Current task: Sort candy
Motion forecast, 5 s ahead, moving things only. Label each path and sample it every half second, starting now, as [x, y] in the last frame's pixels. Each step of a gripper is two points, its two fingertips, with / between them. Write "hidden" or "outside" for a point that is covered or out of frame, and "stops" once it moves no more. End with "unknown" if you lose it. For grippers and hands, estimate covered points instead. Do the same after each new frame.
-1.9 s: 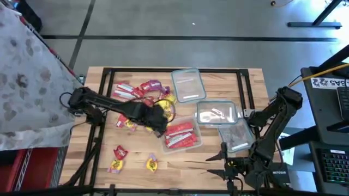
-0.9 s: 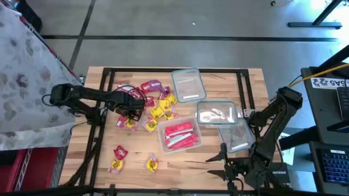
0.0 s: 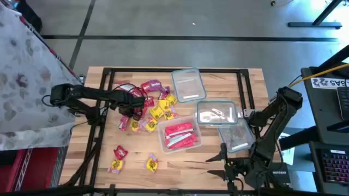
red candy bar: [128, 113] [133, 117] [132, 119] [131, 121] [131, 121] [128, 123] [128, 123] [126, 123] hidden [174, 131] [177, 133]
red candy bar: [126, 120] [131, 120] [132, 125] [130, 128] [130, 128] [125, 130] [124, 131] stops
yellow and purple candy: [135, 125] [136, 126] [137, 127] [139, 129] [139, 129] [139, 130] [140, 130] [140, 130] [140, 130] hidden [140, 130]
left gripper: [128, 119]/[134, 112] [131, 121]/[137, 116] [129, 124]/[137, 120] [128, 125]/[136, 122] [128, 124]/[136, 122] [125, 125]/[133, 124] [125, 124]/[131, 124] [125, 123]/[129, 124] [139, 125]/[143, 124] [163, 134]/[165, 131] [167, 134]/[171, 129]

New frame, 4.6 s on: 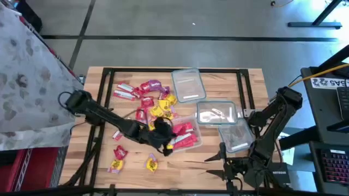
red candy bar: [122, 131] [122, 131] [122, 131] [122, 131] [127, 132] [144, 134] [164, 138] [180, 140] [179, 144] stops
yellow and purple candy: hidden [140, 130] hidden [140, 130] [140, 130] [142, 132] [144, 134] stops
left gripper: [168, 137]/[171, 133] [167, 134]/[171, 128] [142, 134]/[148, 128] [127, 129]/[133, 126] [127, 130]/[131, 130] [142, 133]/[145, 132] [159, 137]/[161, 135] [173, 141]/[174, 137] [168, 130]/[169, 122] [155, 108]/[156, 100] [144, 103]/[145, 96]

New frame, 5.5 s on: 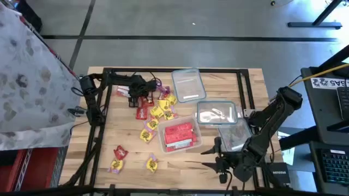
red candy bar: [128, 94] [132, 106] [133, 109] [134, 109] [133, 110] [132, 111] [146, 118] [179, 139] [181, 140] [182, 141] [184, 143]
square red candy packet: [142, 113] [142, 117] [142, 119] [142, 119] [141, 119] [140, 120] stops
left gripper: [133, 97]/[135, 91] [138, 109]/[139, 104] [140, 112]/[141, 108] [139, 113]/[140, 106] [135, 114]/[137, 106] [136, 114]/[137, 110] [150, 120]/[151, 116] [174, 136]/[175, 131] [164, 123]/[165, 117] [154, 111]/[155, 104] [146, 101]/[147, 93]

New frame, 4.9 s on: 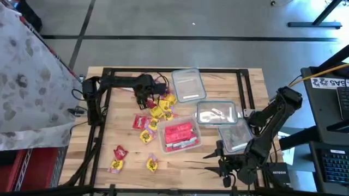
red candy bar: [129, 88] [130, 92] [132, 95] [133, 99] [133, 104] [130, 105] [127, 108] [141, 120] [166, 137] [174, 139] [177, 138]
small red candy: [149, 103] [148, 104] [147, 105] [146, 107] [145, 112] stops
left gripper: [146, 101]/[147, 93] [144, 101]/[145, 94] [141, 102]/[143, 96] [139, 102]/[140, 98] [138, 108]/[140, 103] [136, 108]/[137, 104] [135, 110]/[136, 106] [147, 121]/[148, 117] [168, 138]/[169, 134] [173, 142]/[174, 136] [174, 143]/[175, 134]
right gripper: [204, 168]/[203, 158] [204, 167]/[202, 158] [203, 166]/[201, 157] [202, 166]/[200, 156] [201, 165]/[200, 155] [202, 164]/[200, 155] [203, 166]/[201, 156] [208, 168]/[207, 158] [217, 172]/[215, 162] [218, 160]/[216, 150] [215, 143]/[214, 135]

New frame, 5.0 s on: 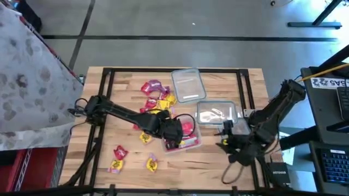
red candy bar: [179, 135] [179, 135] [179, 135] [178, 134] [178, 134] [178, 134] [178, 133] [179, 131] [180, 128] stops
red candy bar: [179, 144] [179, 144] [179, 144] [178, 144] [178, 144] [179, 143] [179, 142] [181, 139] [183, 136] hidden hidden
red candy bar: [184, 143] [184, 143] [184, 143] [183, 142] [183, 142] [183, 141] [183, 140] [185, 137] [186, 134] stops
red candy bar: [177, 138] [177, 138] [177, 137] [176, 136] [177, 136] [177, 136] [177, 135] [178, 133] [179, 131] stops
clear lid with blue rim: [216, 113] [216, 113] [216, 113] [216, 108] [202, 117] [190, 126] [178, 133] [180, 131] [182, 128] stops
left gripper: [174, 143]/[175, 134] [162, 144]/[158, 136] [157, 145]/[149, 139] [160, 145]/[151, 136] [161, 142]/[155, 136] [163, 140]/[158, 135] [167, 138]/[162, 133] [170, 137]/[166, 132] [174, 137]/[169, 131] [176, 137]/[172, 132] [178, 137]/[174, 133]
right gripper: [215, 143]/[214, 135] [207, 136]/[209, 126] [202, 129]/[205, 120] [206, 122]/[207, 118] [201, 131]/[200, 128] [191, 141]/[189, 138] [178, 151]/[175, 148] [180, 149]/[177, 146] [182, 148]/[179, 145] [184, 147]/[182, 144] [186, 147]/[184, 144]

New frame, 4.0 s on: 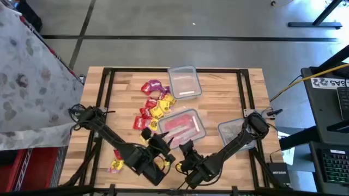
red candy bar: [180, 128] [180, 128] [180, 127] [181, 127] [181, 128] [182, 130] [182, 129] [181, 128] [180, 131] [179, 134] [179, 137]
red candy bar: [183, 136] hidden hidden hidden hidden [189, 134] [188, 134] [187, 134] [186, 137] [184, 140] [180, 146]
red candy bar: [186, 134] [186, 133] [187, 132] [187, 131] [188, 131] [189, 131] [189, 131] [189, 131] [188, 133] [186, 138] [184, 144]
red candy bar: [179, 131] [179, 130] [180, 130] [180, 129] [181, 130] [182, 132] [182, 131] [181, 131] [180, 133] [179, 136] [178, 139]
clear container with red candy bars: [181, 129] [181, 129] [181, 129] [181, 128] [182, 130] [183, 131] [183, 130] [182, 130] [181, 132] [180, 135] [179, 138]
clear lid with blue rim: [182, 128] [182, 128] [182, 128] [182, 128] [183, 129] [184, 131] [183, 130] [183, 130] [181, 132] [180, 135] [179, 138]
left gripper: [174, 137]/[169, 131] [176, 137]/[172, 132] [178, 137]/[174, 133] [181, 138]/[177, 133] [178, 137]/[175, 133] [176, 136]/[173, 132] [176, 135]/[174, 131] [175, 135]/[174, 132] [175, 140]/[174, 136] [174, 143]/[174, 139] [174, 144]/[173, 139]
right gripper: [182, 148]/[179, 145] [184, 147]/[182, 144] [186, 147]/[184, 144] [188, 146]/[186, 143] [196, 146]/[195, 142] [203, 145]/[204, 142] [197, 143]/[198, 139] [194, 139]/[195, 135] [196, 132]/[197, 128] [200, 131]/[200, 128] [204, 142]/[203, 138]

